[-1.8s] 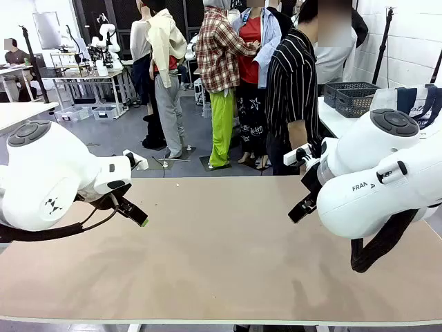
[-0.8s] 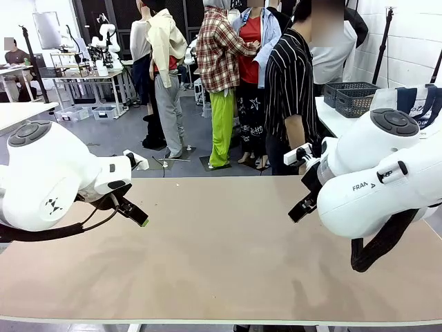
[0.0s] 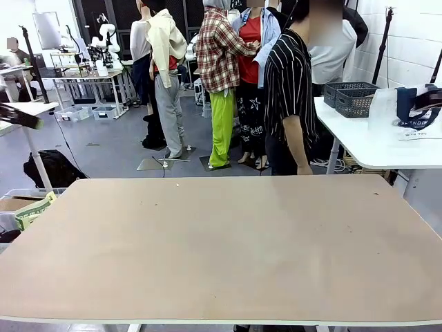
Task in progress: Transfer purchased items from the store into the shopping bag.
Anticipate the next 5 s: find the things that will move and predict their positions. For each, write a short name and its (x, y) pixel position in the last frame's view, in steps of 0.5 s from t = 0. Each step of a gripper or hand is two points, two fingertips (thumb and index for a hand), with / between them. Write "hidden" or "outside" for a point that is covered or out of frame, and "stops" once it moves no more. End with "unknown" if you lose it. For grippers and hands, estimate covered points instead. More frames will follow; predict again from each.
white shopping bag with blue handles: (413, 113) (413, 113) (415, 114) (416, 115) (397, 95) (350, 97) (311, 109) (268, 117) (221, 134) (220, 166) (219, 198)
hand on the left: (312, 180)/(308, 187) (322, 163)/(318, 171) (354, 132)/(357, 138) (385, 102)/(396, 106) (366, 86)/(374, 87) (311, 89)/(318, 91) (270, 94)/(276, 96) (228, 98)/(232, 100) (206, 103)/(206, 105) (216, 124)/(213, 127) (226, 145)/(221, 149)
hand on the right: outside outside outside outside outside (302, 152)/(304, 156) (295, 161)/(297, 166) (289, 170)/(292, 175) (287, 176)/(291, 181) outside outside
robot's left gripper: (29, 125)/outside outside outside stops
robot's right gripper: outside/(428, 107) outside outside stops

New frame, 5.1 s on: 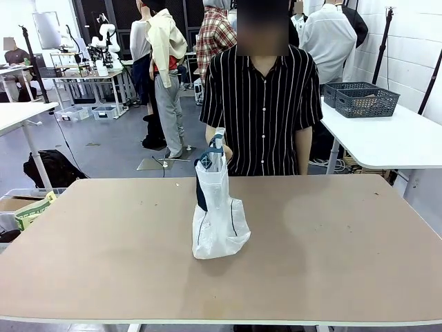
hand on the left: (228, 149)/(222, 154) outside outside outside outside outside outside (247, 180)/(243, 186) (285, 160)/(282, 168) (325, 125)/(325, 131) (351, 104)/(356, 108)
hand on the right: outside outside outside outside outside (280, 180)/(284, 185) (276, 174)/(281, 178) (273, 164)/(278, 169) outside outside outside
robot's left gripper: outside outside outside (84, 108)/(54, 101) (78, 108)/(46, 102) (146, 103)/(120, 99) (178, 106)/(154, 102) (203, 118)/(181, 113) (222, 129)/(201, 124) (221, 133)/(200, 129) (216, 131)/(194, 128)
robot's right gripper: outside outside outside (418, 99)/(377, 100) (433, 97)/(391, 97) (373, 88)/(333, 85) (353, 85)/(315, 80) (295, 101)/(257, 96) (254, 129)/(217, 122) (255, 145)/(219, 141) (256, 151)/(219, 147)

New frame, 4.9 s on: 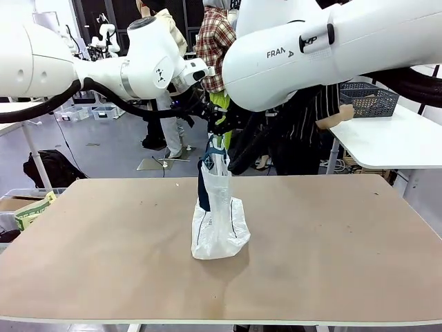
white shopping bag with blue handles: (219, 204) (219, 204) (220, 204) (220, 204) (221, 203) (217, 194) (209, 186) (199, 191) (187, 194) stops
dark gray plastic basket: (367, 102) (366, 102) (364, 102) (361, 103) (358, 104) (357, 104) (357, 103) (349, 96) (338, 104) (320, 115) (304, 130)
brown serrated paper packet: hidden hidden hidden hidden hidden hidden hidden hidden hidden (325, 123) (313, 136)
hand on the left: (349, 105)/(354, 109) (359, 102)/(364, 104) (365, 94)/(376, 100) (361, 98)/(373, 105) (356, 99)/(368, 107) (356, 97)/(366, 105) (356, 95)/(366, 102) (344, 95)/(353, 101) (321, 106)/(329, 110) outside outside
robot's left gripper: (217, 130)/(195, 127) (215, 137)/(193, 134) (215, 141)/(193, 138) (215, 142)/(194, 140) (211, 144)/(202, 143) (201, 141)/(200, 141) (172, 140)/(172, 140) (150, 148)/(150, 148) stops
robot's right gripper: (256, 149)/(220, 145) (257, 155)/(221, 152) (259, 162)/(224, 159) (252, 170)/(222, 168) (241, 172)/(231, 171) (242, 168)/(241, 168) (253, 167)/(253, 167) (248, 168)/(248, 168) (239, 182)/(238, 182) stops

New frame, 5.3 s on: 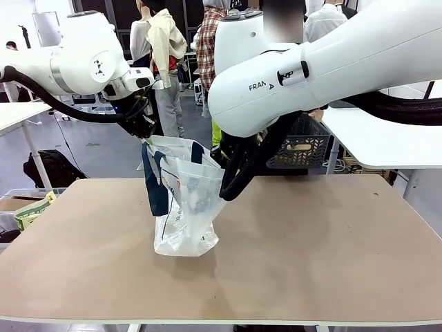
white shopping bag with blue handles: (186, 195) (186, 205) stops
dark gray plastic basket: (296, 140) (291, 161) (291, 176) (292, 191) (293, 197) stops
chunky black tool: hidden (274, 172) (274, 184) (275, 200) (275, 206) (275, 206) (275, 206) (275, 206) (279, 194) (231, 152) hidden
black pen with pink end: hidden (287, 170) (289, 182) (290, 197) (291, 203) stops
white marker with blue cap: hidden (283, 161) (284, 172) (284, 185) (285, 191) stops
slim white pen: hidden (294, 162) (295, 173) (295, 186) (296, 192) stops
yellow and black screwdriver: hidden (277, 160) (277, 171) (277, 184) (277, 190) (277, 190) (277, 190) hidden hidden (275, 190) (275, 190)
brown serrated paper packet: (302, 148) (300, 168) (301, 184) (303, 199) (303, 205) stops
hand on the left: (262, 134)/(260, 142) outside outside (251, 192)/(251, 203) (251, 192)/(251, 203) (251, 192)/(251, 203) outside (285, 198)/(275, 205) (287, 196)/(273, 200) (236, 153)/(224, 159) outside
hand on the right: (309, 115)/(319, 121) (309, 128)/(318, 138) (310, 141)/(320, 152) (312, 154)/(321, 164) (312, 159)/(322, 169) stops
robot's left gripper: (150, 147)/(150, 147) (151, 158)/(151, 158) stops
robot's right gripper: (238, 181)/(238, 181) (237, 189)/(237, 189) stops

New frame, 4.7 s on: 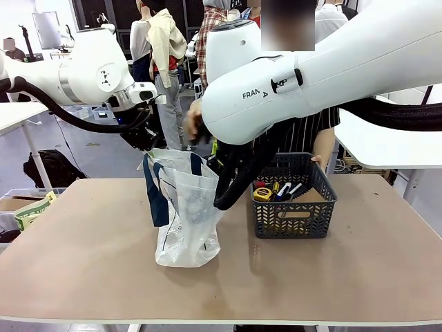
hand on the left: (202, 131)/(191, 137) outside outside (281, 199)/(293, 199) (276, 188)/(282, 186) (268, 159)/(267, 159) (234, 141)/(229, 145) (184, 146)/(169, 160) (263, 158)/(250, 163) (282, 182)/(287, 190) outside

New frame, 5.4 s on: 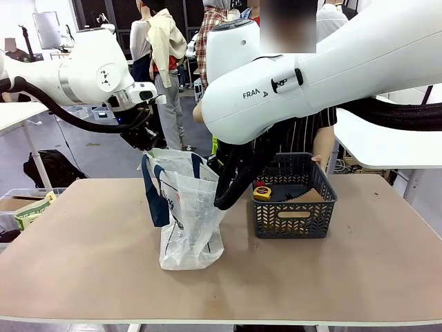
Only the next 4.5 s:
brown serrated paper packet: (303, 205) (303, 205) (303, 205) (303, 205) (303, 205) (303, 206) (302, 199) hidden hidden (188, 169)
hand on the left: outside (192, 130)/(182, 136) (208, 147)/(175, 163) outside (270, 198)/(284, 201) (282, 207)/(300, 209) (282, 204)/(294, 210) outside outside (190, 165)/(184, 174)

